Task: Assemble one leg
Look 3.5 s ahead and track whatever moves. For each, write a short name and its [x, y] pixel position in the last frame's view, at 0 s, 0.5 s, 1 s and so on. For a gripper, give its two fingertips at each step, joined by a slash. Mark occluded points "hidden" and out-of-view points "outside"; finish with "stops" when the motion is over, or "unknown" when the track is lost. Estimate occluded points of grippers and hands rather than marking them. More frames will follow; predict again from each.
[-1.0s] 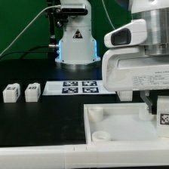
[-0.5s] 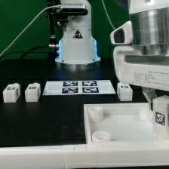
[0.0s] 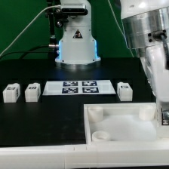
white table leg with marker tags: [165, 119] [165, 119] [165, 119] [165, 119] [164, 119] [162, 120] [161, 120] [159, 120]
gripper: [166, 111]/[167, 116] [158, 110]/outside [148, 114]/outside [152, 120]/outside [160, 118]/outside [166, 117]/outside [162, 118]/[161, 124] [163, 113]/[162, 126]

